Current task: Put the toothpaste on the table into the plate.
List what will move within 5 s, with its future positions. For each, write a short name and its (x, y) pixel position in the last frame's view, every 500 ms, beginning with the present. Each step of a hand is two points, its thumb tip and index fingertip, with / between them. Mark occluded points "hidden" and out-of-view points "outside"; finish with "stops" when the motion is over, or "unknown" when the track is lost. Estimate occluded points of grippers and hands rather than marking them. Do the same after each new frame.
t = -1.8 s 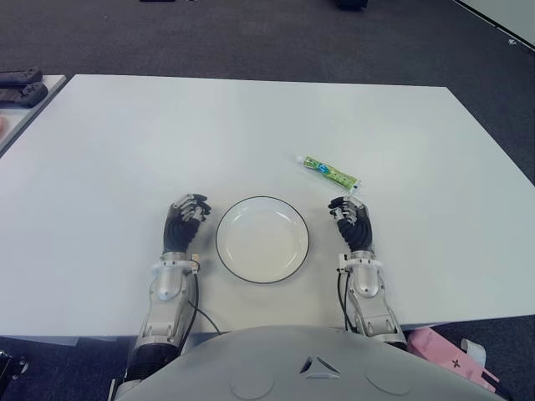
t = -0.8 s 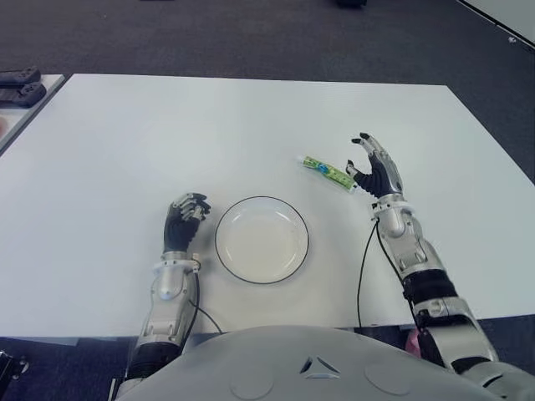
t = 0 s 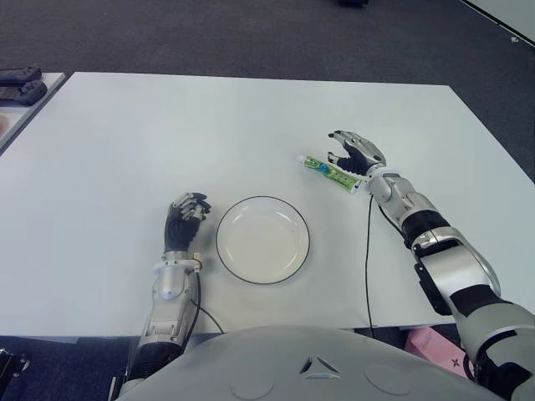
green toothpaste tube: (330, 173) (330, 173) (329, 173) (329, 172) (329, 172) (331, 172) (337, 168) (340, 167) (340, 169) (338, 169) (326, 163)
right robot hand: (329, 155)/(329, 135) (323, 162)/(322, 146) (319, 169)/(318, 152) (315, 176)/(315, 158) (312, 176)/(312, 157) (315, 175)/(315, 158) (321, 172)/(318, 158) (325, 170)/(321, 157) (326, 169)/(322, 157) (324, 168)/(321, 156) (313, 163)/(309, 149)

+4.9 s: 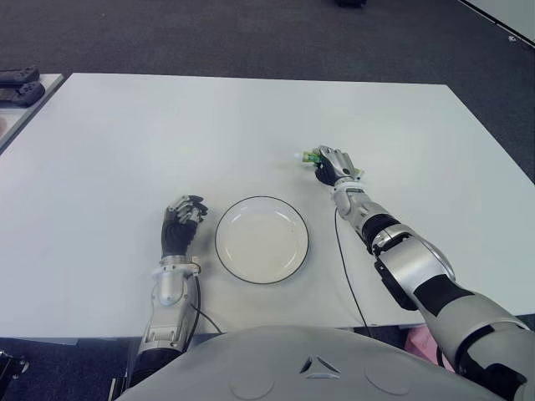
green toothpaste tube: (330, 165) (311, 157) (293, 178) (274, 221) (273, 231) (270, 231) (271, 229) (267, 233) (264, 237) (261, 241) (261, 242)
white plate with dark rim: (262, 240) (262, 240) (262, 240) (252, 241) stops
right robot hand: (318, 165)/(313, 151) (296, 159)/(291, 142) (279, 181)/(268, 164) (266, 234)/(247, 217) (266, 243)/(248, 234) (263, 249)/(243, 236) (259, 249)/(230, 226) (263, 250)/(237, 218) (267, 252)/(244, 210) (272, 253)/(251, 202) (276, 242)/(261, 189)

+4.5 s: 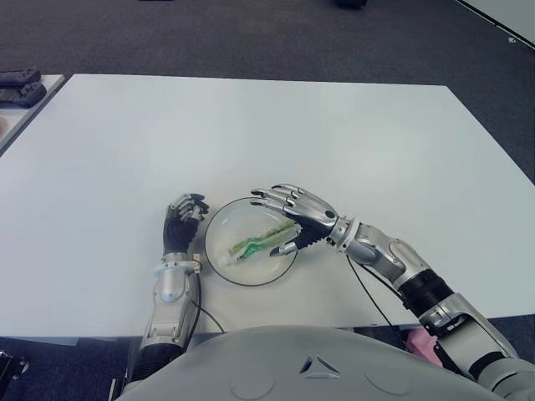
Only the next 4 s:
right robot hand: (272, 253)/(251, 202) (276, 242)/(261, 189) (281, 223)/(276, 172) (298, 192)/(304, 158) (325, 195)/(319, 177) (327, 202)/(324, 179) (324, 208)/(320, 187) (321, 213)/(316, 194) (319, 218)/(313, 198)

